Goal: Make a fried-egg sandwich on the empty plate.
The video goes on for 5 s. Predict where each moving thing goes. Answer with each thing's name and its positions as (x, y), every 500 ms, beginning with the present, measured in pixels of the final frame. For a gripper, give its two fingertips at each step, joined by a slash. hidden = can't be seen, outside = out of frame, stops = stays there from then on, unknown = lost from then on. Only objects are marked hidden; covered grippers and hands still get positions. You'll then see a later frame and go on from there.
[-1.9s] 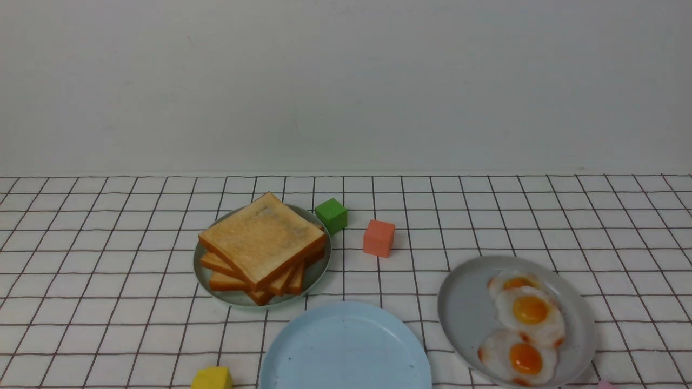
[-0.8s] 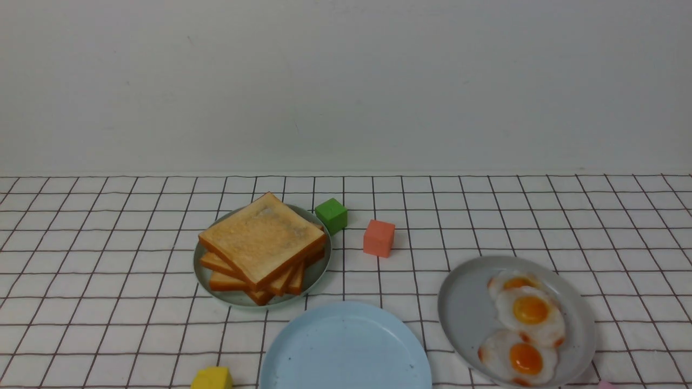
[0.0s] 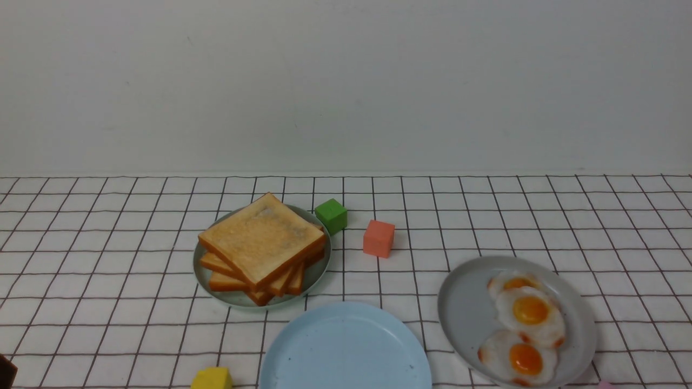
toast slice: (262, 238) (262, 238) (262, 238) (262, 238) (262, 238) (259, 231) (251, 214) (312, 281) (346, 346) (345, 363) (344, 364)
robot's left gripper: outside/(1, 369) outside outside (135, 241)/(155, 226) (175, 233)/(195, 220) (207, 244)/(230, 228) (206, 223)/(214, 219) (262, 215)/(269, 214) (310, 321)/(319, 323) (244, 276)/(290, 287) (331, 260)/(344, 269)
robot's right gripper: outside outside outside (631, 213)/(657, 217) (548, 260)/(569, 257) (549, 261)/(569, 257) (549, 261)/(569, 258) (549, 262)/(569, 258) (548, 259)/(569, 255) (583, 259)/(607, 264) (569, 287)/(591, 297)

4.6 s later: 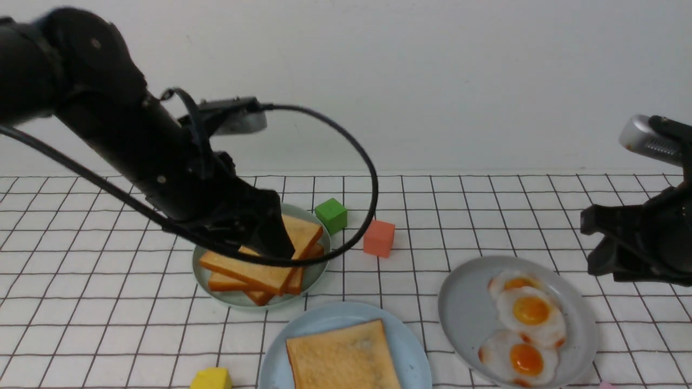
fried egg: (530, 313) (530, 313) (530, 313) (520, 297) (480, 296) (351, 349) (360, 364) stops
toast slice: (262, 249) (262, 249) (262, 249) (262, 249) (262, 249) (262, 249) (262, 249) (262, 249) (262, 249) (267, 244) (292, 249)
robot's left gripper: (240, 254)/(287, 263) (346, 279)/(348, 281) (356, 315)/(356, 315) (356, 316)/(356, 316) (244, 294)/(244, 294) (165, 272)/(165, 272) (212, 251)/(214, 252) (216, 253)/(218, 253) (191, 260)/(211, 251) (217, 263)/(226, 259) (238, 232)/(242, 232)
robot's right gripper: (588, 264)/(612, 269) (569, 283)/(589, 293) (546, 295)/(572, 314) (547, 317)/(553, 322) (505, 265)/(508, 269) (361, 348)/(372, 351) (419, 270)/(463, 263) (479, 259)/(518, 240) (485, 298)/(522, 274) (492, 312)/(529, 286) (495, 318)/(532, 292)

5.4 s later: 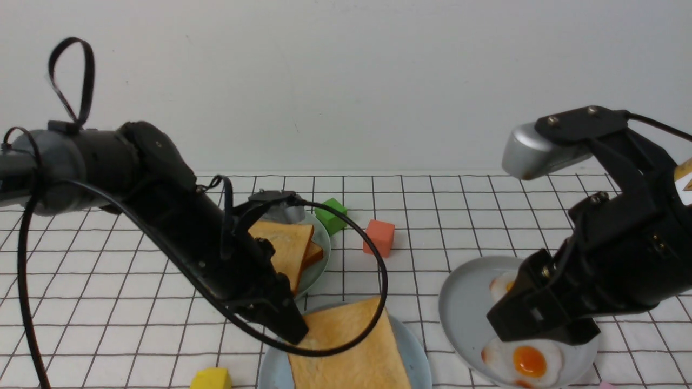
robot's left gripper: (296, 331)/(300, 333) (271, 319)/(298, 324) (236, 235)/(280, 234) outside outside outside outside outside stops
robot's right gripper: (498, 325)/(535, 298) (561, 318)/(564, 316) (650, 352)/(650, 352) (669, 358)/(669, 358) (667, 360)/(668, 359) (666, 361)/(668, 359) (660, 368)/(663, 366) (658, 370)/(663, 366) (689, 367)/outside outside outside

